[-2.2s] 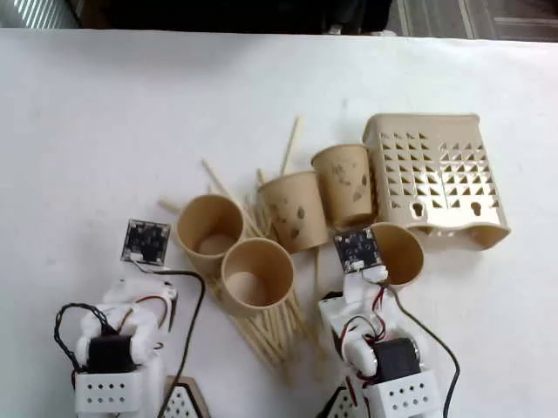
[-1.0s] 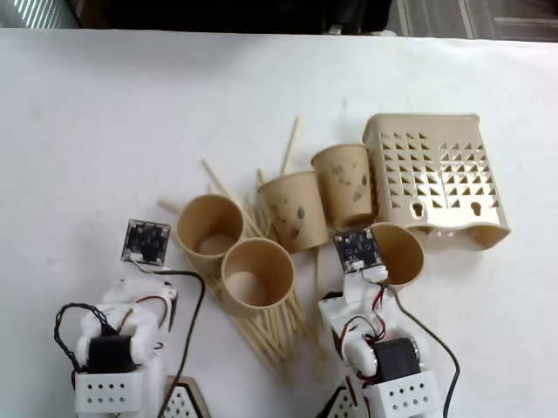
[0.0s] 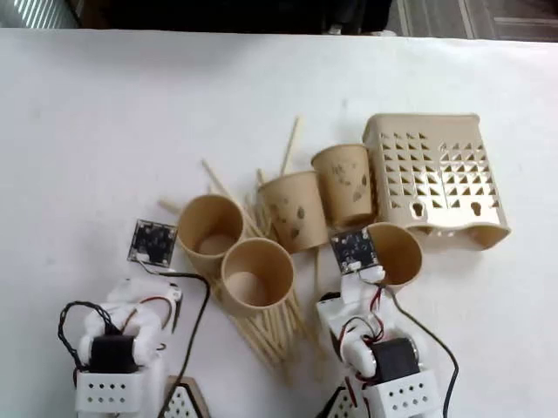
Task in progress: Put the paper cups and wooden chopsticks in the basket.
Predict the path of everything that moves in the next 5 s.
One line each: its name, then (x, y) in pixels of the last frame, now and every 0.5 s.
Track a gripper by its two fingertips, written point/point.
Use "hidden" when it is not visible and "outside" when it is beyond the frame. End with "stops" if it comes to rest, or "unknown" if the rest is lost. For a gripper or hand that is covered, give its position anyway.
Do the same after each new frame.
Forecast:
beige plastic basket: (433, 180) (433, 180) (433, 180) (433, 180) (433, 180) (433, 180) (433, 180) (432, 174) (428, 156) (429, 163) (448, 127)
brown paper cup: (388, 258) (396, 260) (403, 261) (411, 263) (411, 263) (408, 263) (404, 264) (414, 269) (423, 280) (440, 311) (440, 311)
brown paper cup: (344, 184) (344, 184) (344, 184) (344, 184) (344, 184) (344, 184) (344, 184) (341, 182) (333, 177) (341, 176) (342, 176)
right gripper: (348, 294)/(357, 292) (383, 276)/(397, 273) (418, 258)/(436, 254) (453, 239)/(475, 235) (478, 250)/(536, 220) (464, 253)/(515, 217) (462, 242)/(490, 214) (467, 230)/(478, 220) (471, 212)/(480, 203) (480, 179)/(489, 172) (490, 135)/(501, 129)

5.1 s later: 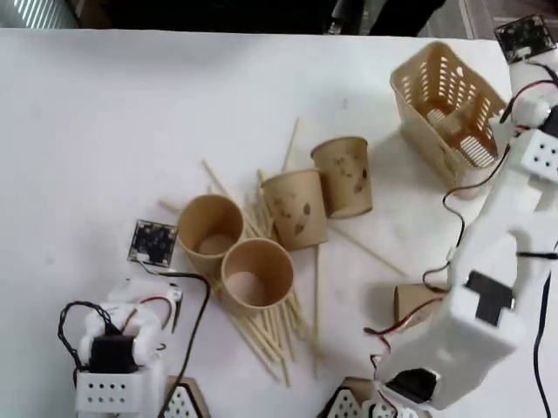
beige plastic basket: (452, 119) (464, 113) (470, 111) (473, 110) (473, 110) (473, 110) (470, 113) (454, 129) (433, 144) (420, 155) (418, 157)
brown paper cup: (296, 209) (296, 209) (296, 209) (296, 209) (296, 209) (296, 209) (296, 209) (295, 209) (290, 213) (283, 220) (282, 222)
brown paper cup: (343, 176) (343, 176) (343, 176) (343, 176) (343, 176) (343, 176) (343, 176) (342, 176) (330, 179) (312, 182) (310, 184)
right gripper: (493, 126)/(504, 120) (499, 103)/(527, 91) (457, 93)/(490, 78) (430, 97)/(463, 80) (425, 94)/(459, 78) (429, 94)/(461, 78) (429, 104)/(455, 88) (414, 121)/(432, 101) (398, 137)/(412, 113) (395, 135)/(413, 111) (380, 149)/(403, 126)

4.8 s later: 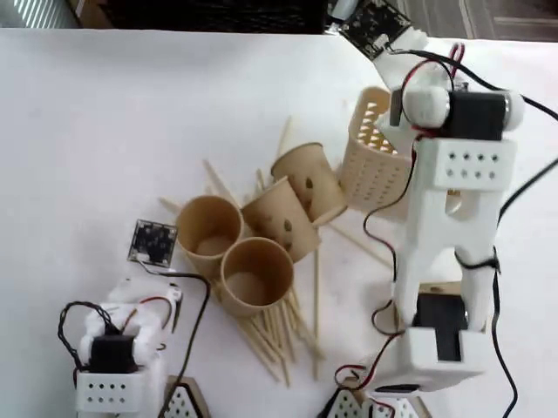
brown paper cup: (256, 277) (256, 277) (256, 277) (251, 278) (245, 281) (258, 257) (310, 212) (381, 161) (452, 110) (453, 137) (453, 148)
left gripper: (166, 307)/(174, 309) (166, 307)/(174, 309) (133, 292)/(142, 292) (106, 271)/(116, 270) (84, 252)/(94, 251) (97, 231)/(107, 229) (117, 217)/(134, 217) (137, 212)/(167, 213) (157, 207)/(199, 210) (169, 221)/(214, 228) (174, 232)/(216, 241)
right gripper: (403, 124)/(427, 101) (345, 187)/(366, 164) (266, 248)/(288, 228) (263, 252)/(278, 237) (259, 254)/(269, 245) (282, 232)/(290, 224) (339, 193)/(349, 188) (414, 150)/(424, 147) (488, 106)/(500, 105) (486, 130)/(501, 130) (482, 156)/(511, 156)

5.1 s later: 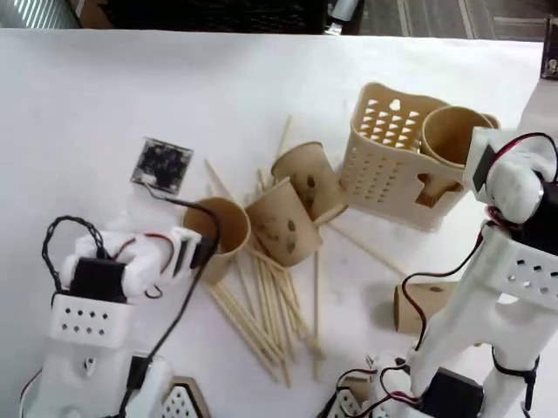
brown paper cup: (215, 239) (203, 243) (186, 206) (170, 142) (187, 88) (329, 79) (430, 105) (463, 138) (472, 143) (463, 134) (459, 139)
left gripper: (174, 233)/(215, 243) (177, 244)/(187, 246) (154, 209)/(164, 212) (123, 136)/(134, 136) (130, 72)/(143, 70) (284, 50)/(296, 53) (391, 74)/(403, 78) (435, 120)/(446, 125) (445, 101)/(465, 112) (432, 46)/(463, 62) (401, 19)/(431, 32)
right gripper: (481, 161)/(514, 162) (469, 170)/(502, 172) (422, 193)/(455, 188) (372, 240)/(400, 230) (332, 281)/(354, 268) (336, 299)/(348, 290) (338, 312)/(347, 303) stops

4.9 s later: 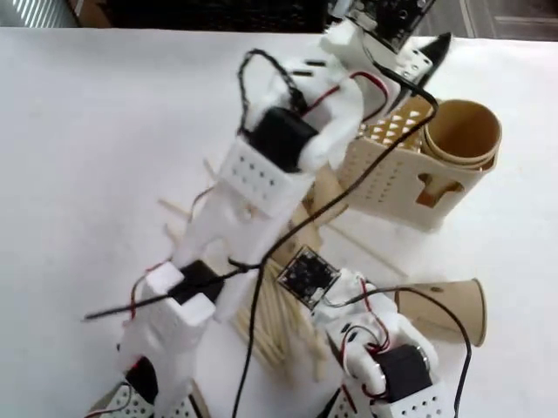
left gripper: (418, 19)/(451, 33) (331, 17)/(350, 28) (249, 56)/(267, 65) (166, 95)/(184, 102) (109, 164)/(123, 167) (102, 213)/(113, 215) (104, 224)/(114, 226) (106, 225)/(116, 228) stops
right gripper: (338, 312)/(347, 303) (338, 312)/(347, 303) (344, 294)/(353, 285) (349, 275)/(359, 267) (369, 261)/(382, 251) (426, 275)/(453, 270) (444, 289)/(481, 288) (458, 298)/(493, 301) (466, 300)/(496, 305) (465, 303)/(488, 307) (464, 301)/(477, 302)

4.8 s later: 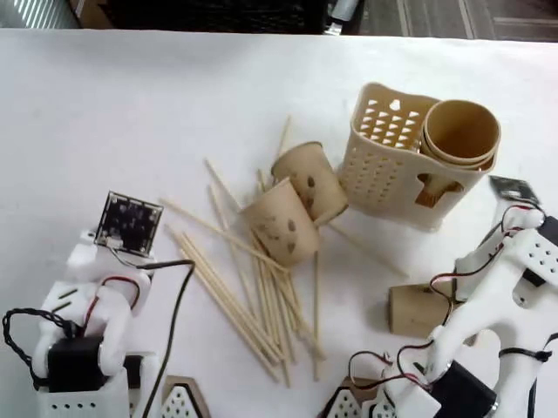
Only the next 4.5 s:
beige plastic basket: (418, 157) (418, 157) (418, 157) (418, 157) (419, 156) (422, 153) (424, 144) stops
brown paper cup: (434, 311) (459, 303) (466, 288) (474, 273) (472, 275) (470, 277) (470, 277) (492, 230) (519, 171) (546, 112)
brown paper cup: (282, 223) (282, 223) (282, 223) (282, 223) (284, 223) (288, 219) (287, 205) (260, 191) (227, 176) (195, 161)
brown paper cup: (310, 184) (310, 184) (310, 184) (310, 184) (311, 182) (315, 175) (316, 154) stops
left gripper: (110, 226)/(120, 229) (106, 223)/(117, 226) (149, 204)/(158, 214) (192, 185)/(199, 202) (231, 191)/(237, 215) (264, 199)/(268, 220) (265, 206)/(267, 217) (236, 202)/(240, 211) (201, 195)/(208, 204) (167, 189)/(176, 196)
right gripper: (462, 305)/(476, 307) (466, 294)/(478, 294) (474, 277)/(485, 276) (481, 259)/(493, 258) (479, 262)/(491, 260) (478, 264)/(489, 262) (478, 264)/(489, 262) (488, 222)/(500, 219) (502, 169)/(513, 165) (515, 117)/(527, 112)

